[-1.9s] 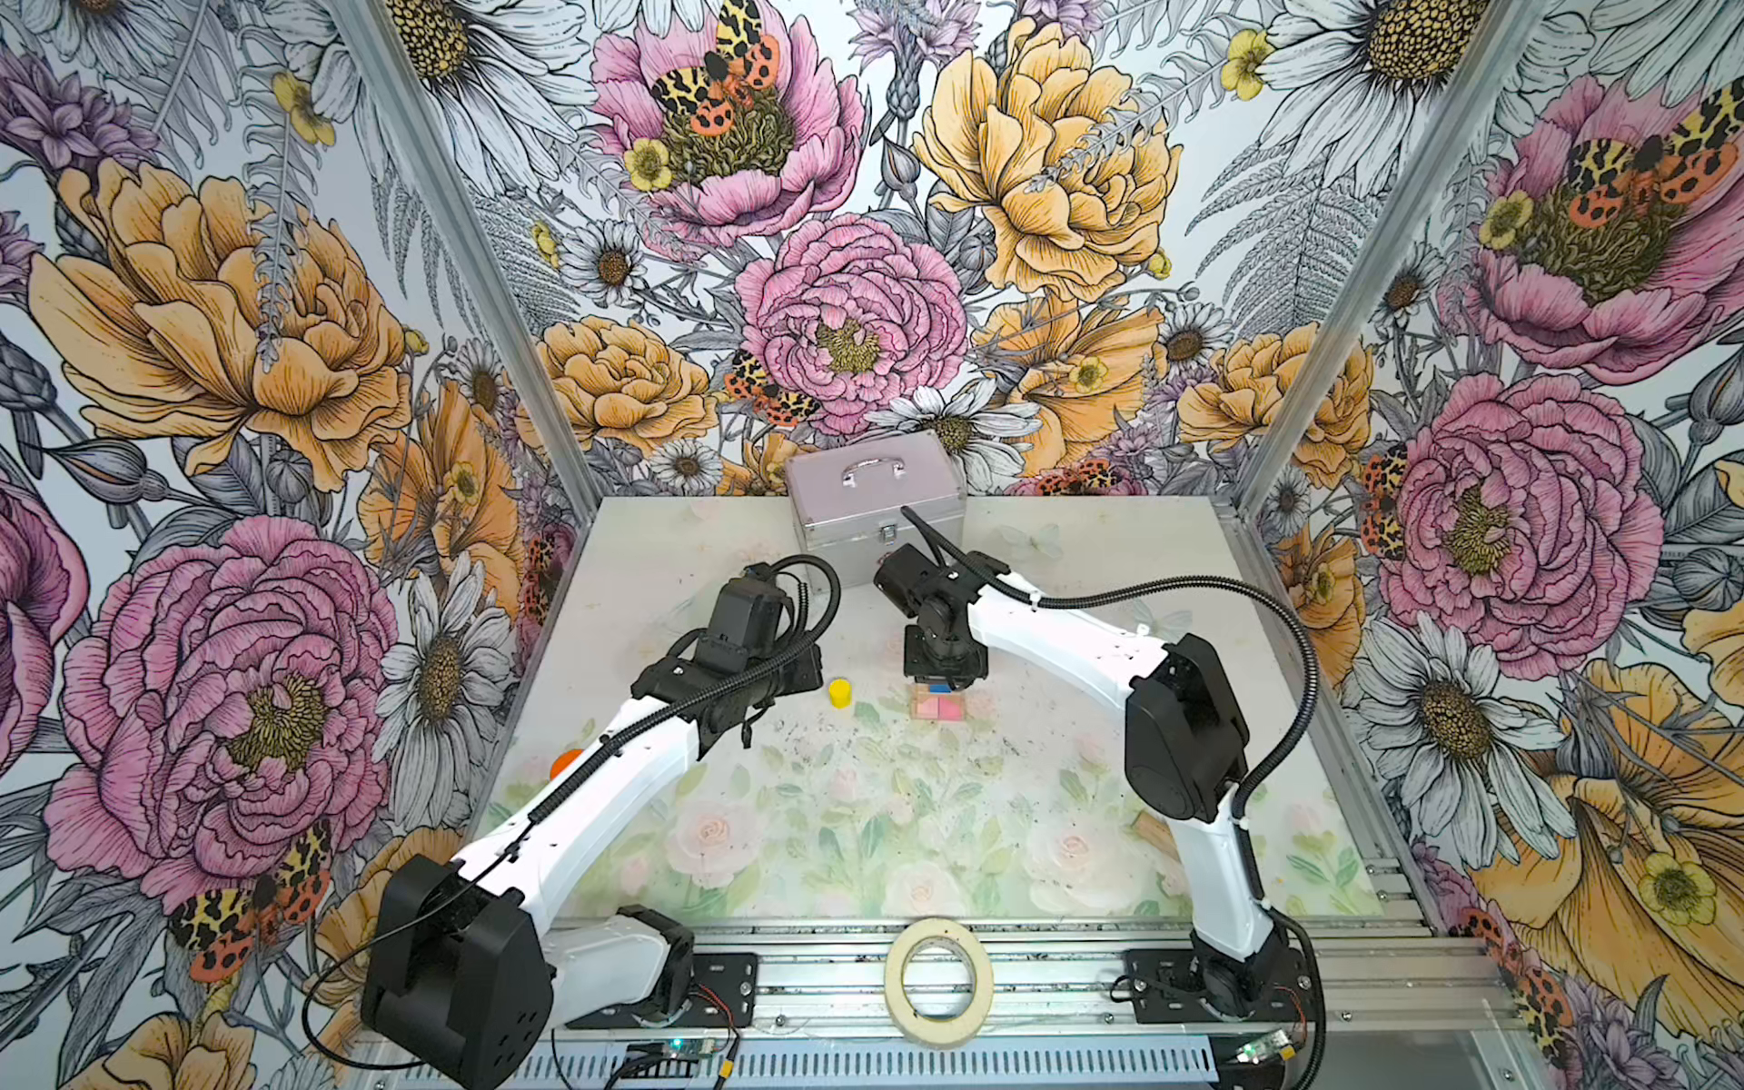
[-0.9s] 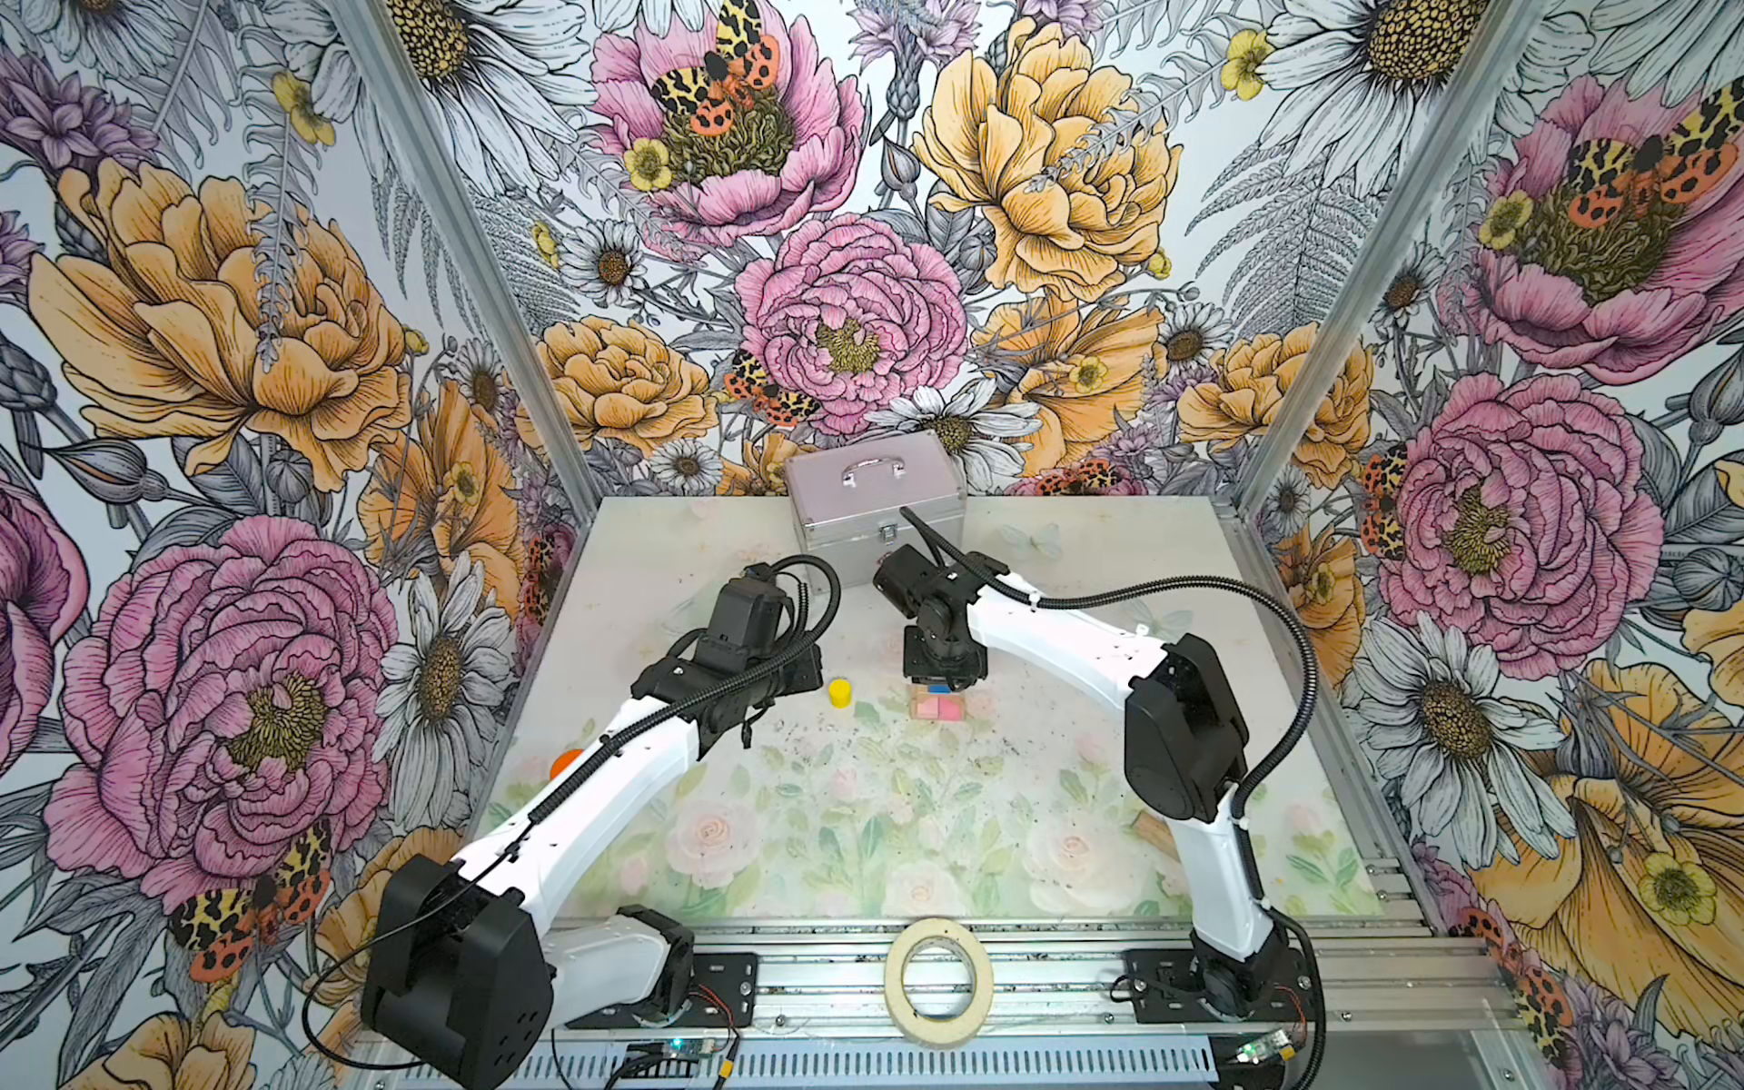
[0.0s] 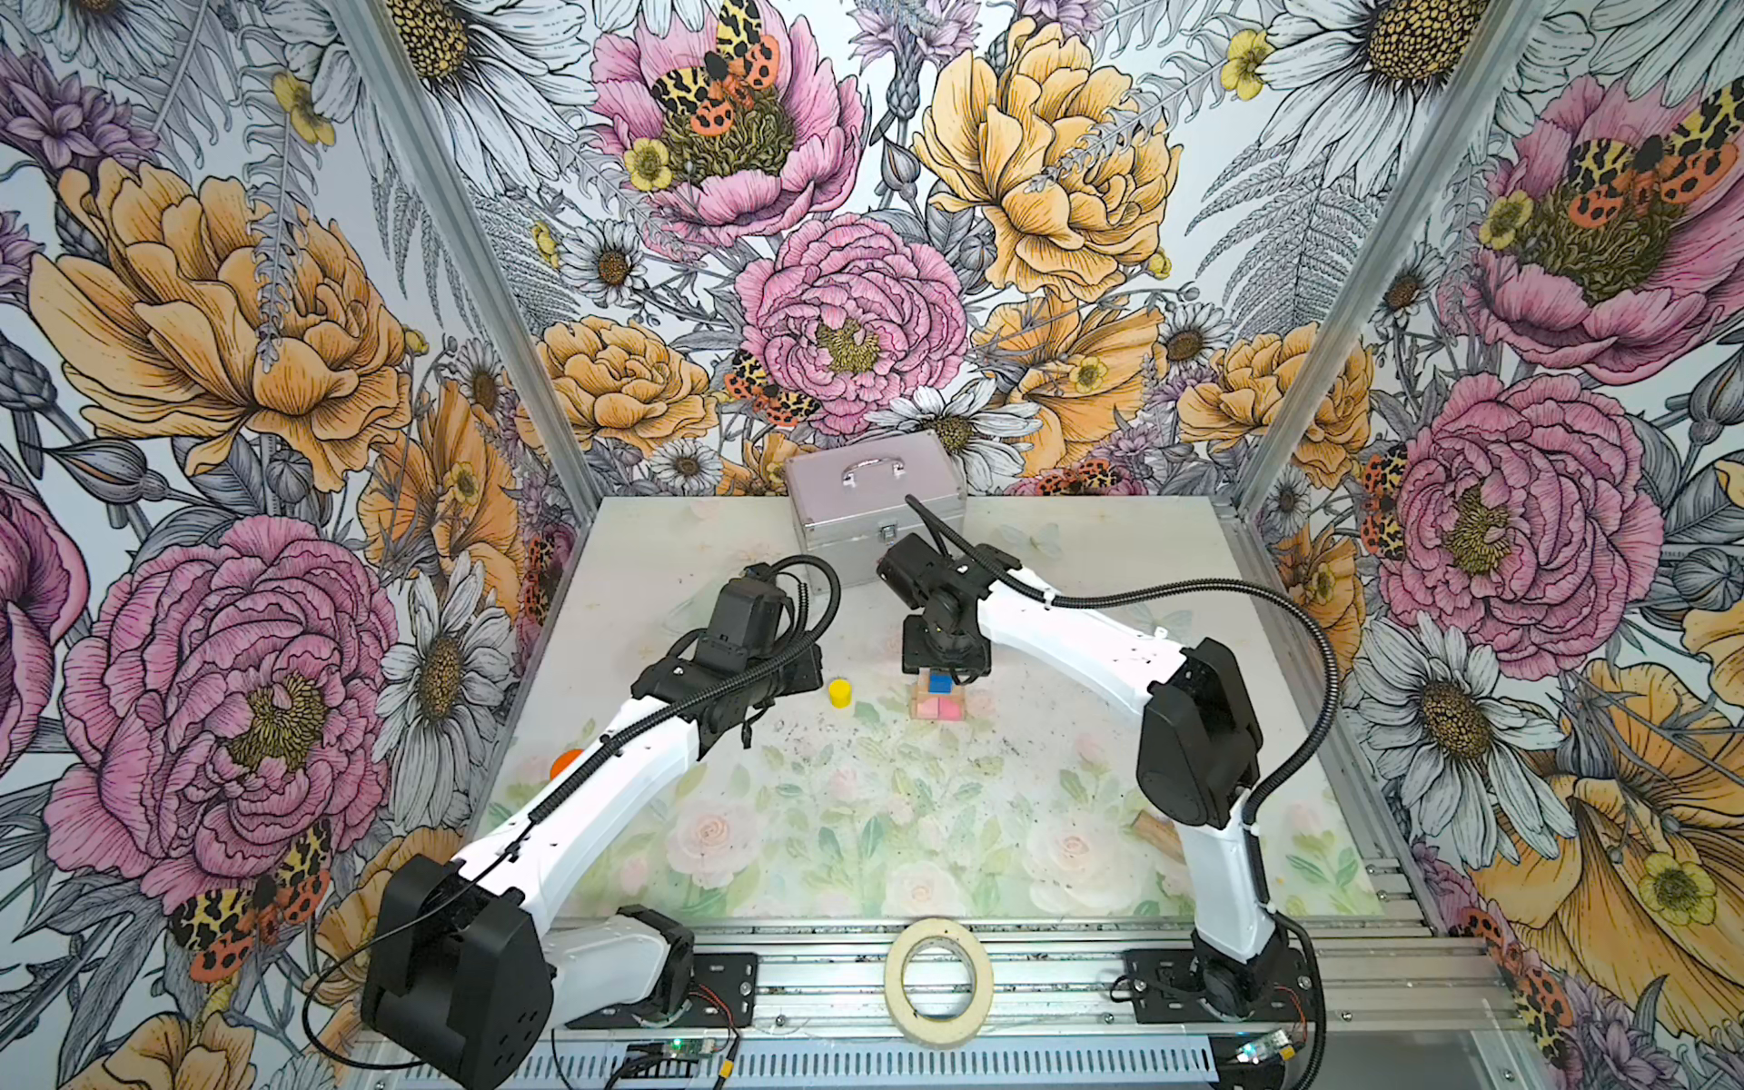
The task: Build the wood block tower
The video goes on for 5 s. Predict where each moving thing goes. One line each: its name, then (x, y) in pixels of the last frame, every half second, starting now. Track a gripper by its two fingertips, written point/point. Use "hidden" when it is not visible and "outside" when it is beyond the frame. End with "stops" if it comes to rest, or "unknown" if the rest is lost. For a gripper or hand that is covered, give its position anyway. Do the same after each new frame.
left gripper: (815, 689)/(815, 659) (820, 689)/(820, 662) (833, 689)/(833, 661) (845, 689)/(845, 660) (857, 691)/(857, 659) (856, 694)/(858, 661) (854, 697)/(858, 664) stops
right gripper: (918, 673)/(965, 676) (954, 654)/(986, 659) (988, 663)/(1013, 651) (1023, 673)/(1039, 643) (1044, 679)/(1055, 638) stops

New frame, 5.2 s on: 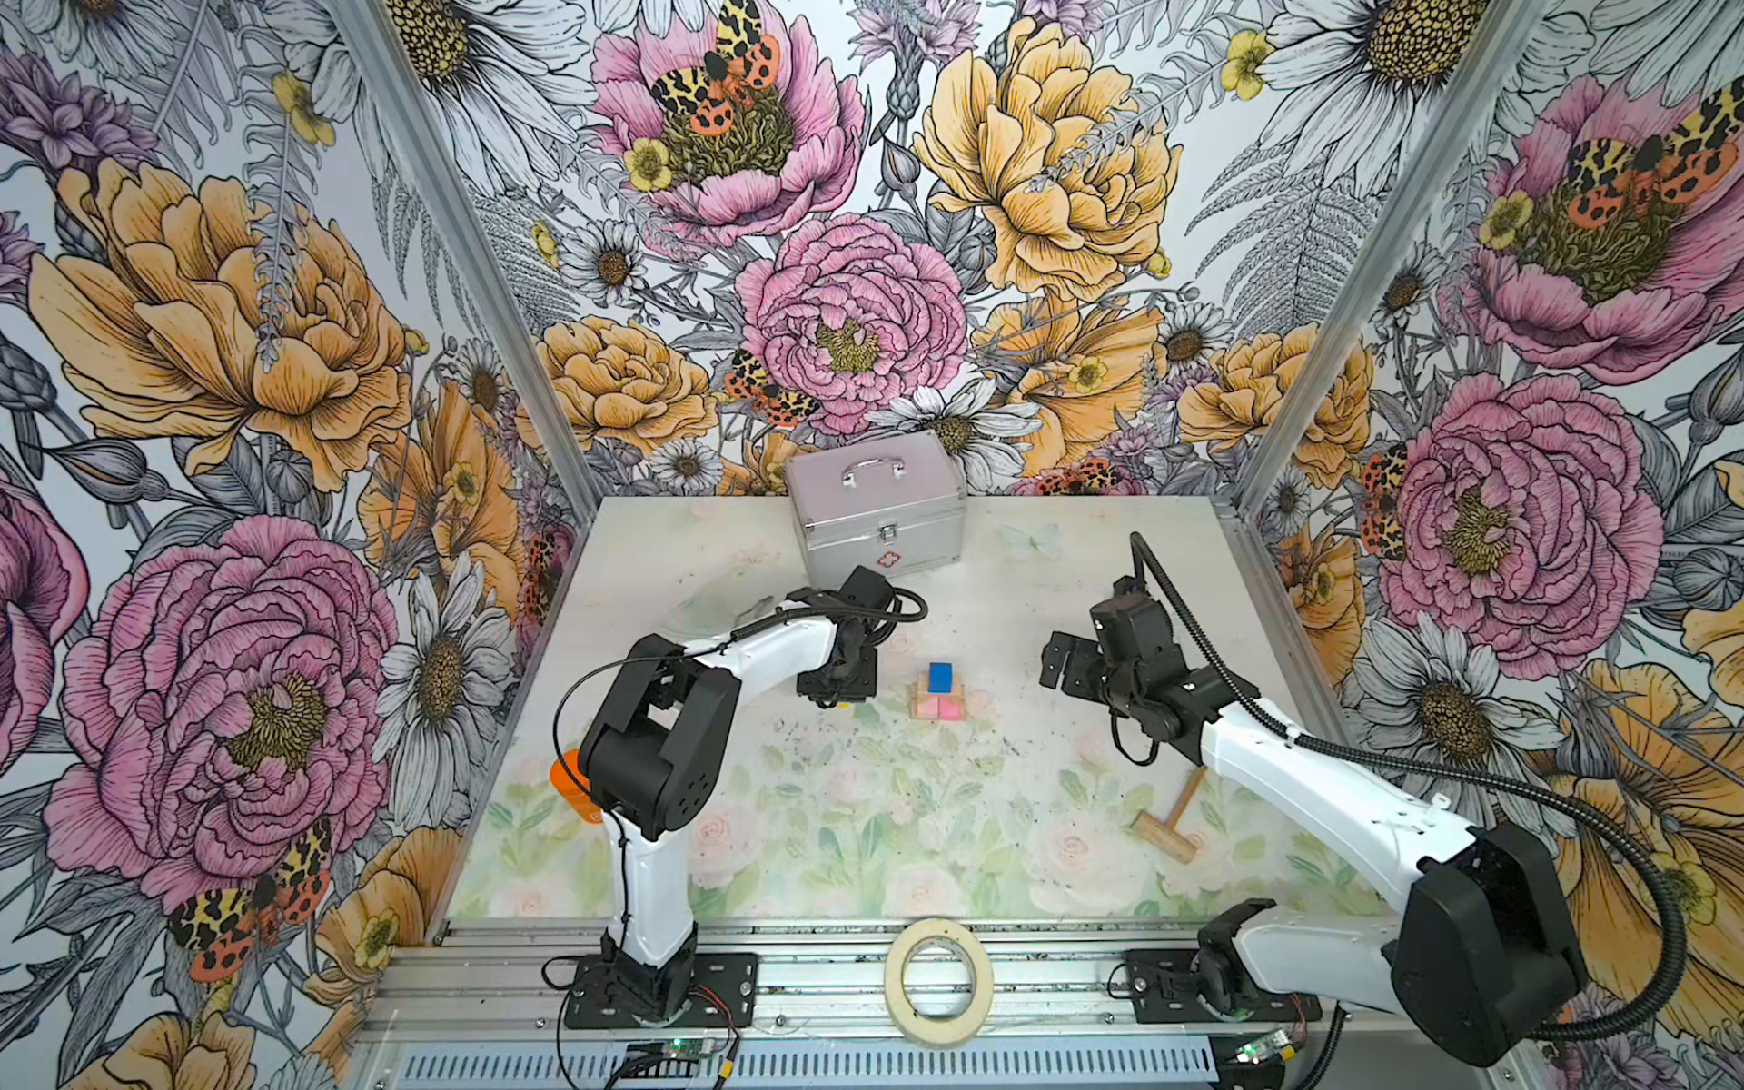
left gripper: (847, 700)/(853, 679) (847, 700)/(853, 679) (850, 692)/(856, 670) (861, 683)/(866, 661) (871, 674)/(877, 652) (901, 669)/(909, 647) (926, 670)/(935, 649) (943, 679)/(951, 657) stops

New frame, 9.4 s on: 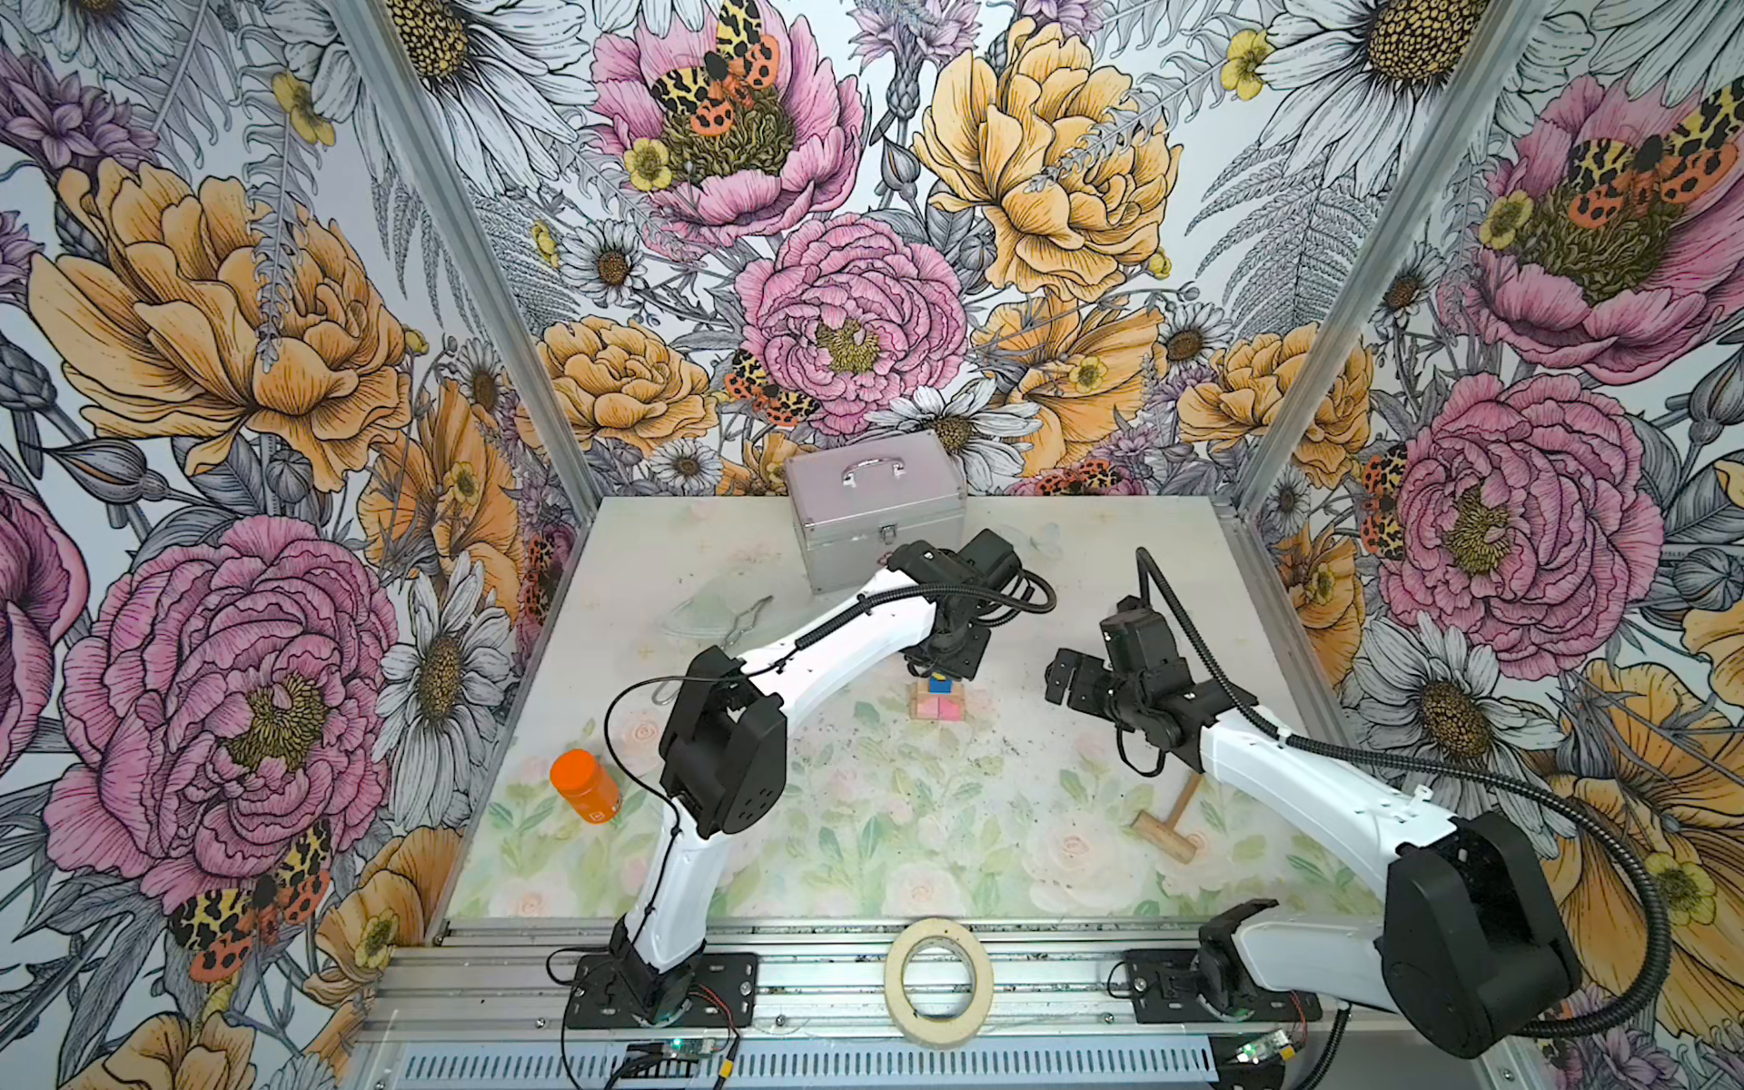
left gripper: (940, 673)/(948, 651) (940, 673)/(948, 651) (940, 673)/(948, 651) (940, 673)/(948, 651) (940, 676)/(950, 649) (940, 678)/(951, 647) (942, 656)/(953, 623) (888, 642)/(895, 614) (875, 658)/(880, 628) (894, 659)/(899, 638) (912, 662)/(915, 649)
right gripper: (1044, 698)/(1055, 657) (1044, 698)/(1055, 658) (1044, 698)/(1055, 659) (1044, 698)/(1055, 659) (1044, 699)/(1055, 659) (1044, 700)/(1055, 659) (1046, 700)/(1055, 661) (1044, 681)/(1052, 653) (994, 665)/(997, 649) (973, 662)/(973, 651) (966, 662)/(966, 651)

